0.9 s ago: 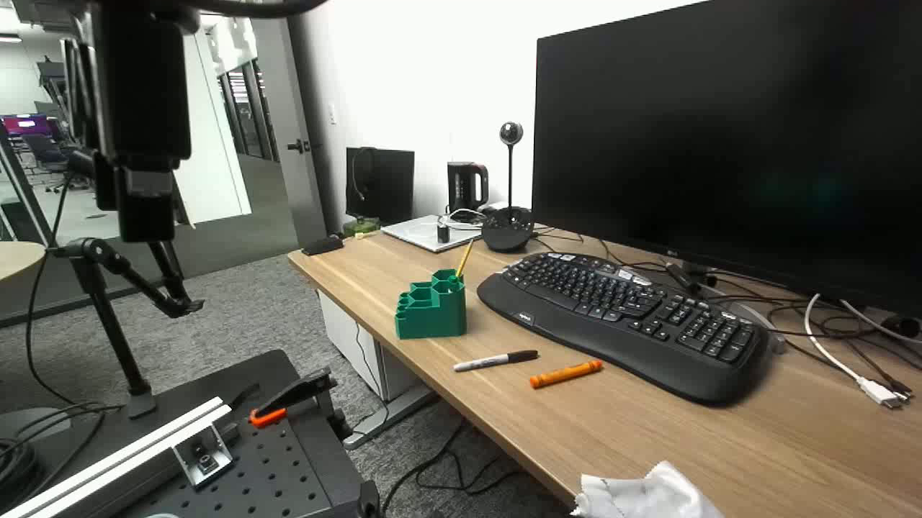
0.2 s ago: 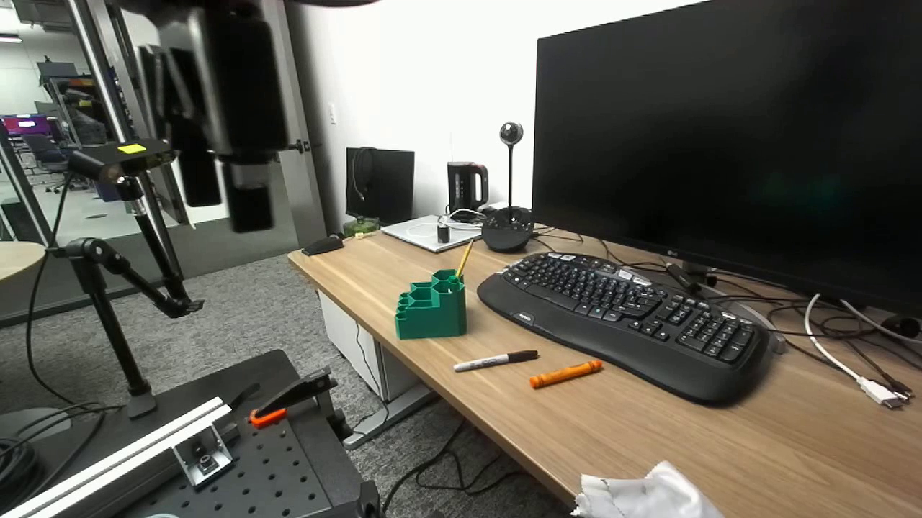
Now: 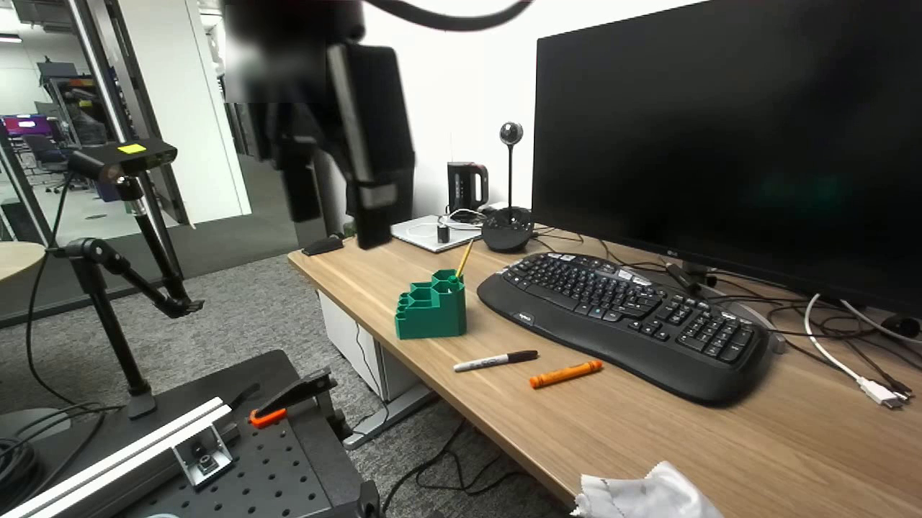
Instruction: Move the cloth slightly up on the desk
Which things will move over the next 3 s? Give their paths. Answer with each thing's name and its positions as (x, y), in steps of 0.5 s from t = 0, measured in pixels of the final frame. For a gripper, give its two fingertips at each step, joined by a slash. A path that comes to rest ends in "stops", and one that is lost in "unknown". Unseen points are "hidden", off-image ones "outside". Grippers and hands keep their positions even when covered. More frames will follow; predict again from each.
white cloth: (647, 501) (647, 501) (647, 501) (647, 501) (672, 488) (725, 460) (728, 456)
gripper: (371, 243)/(307, 222) (558, 342)/(477, 297) (644, 428)/(571, 371) outside/(636, 482) outside/(655, 478) (787, 489)/(710, 438) (782, 475)/(701, 426)

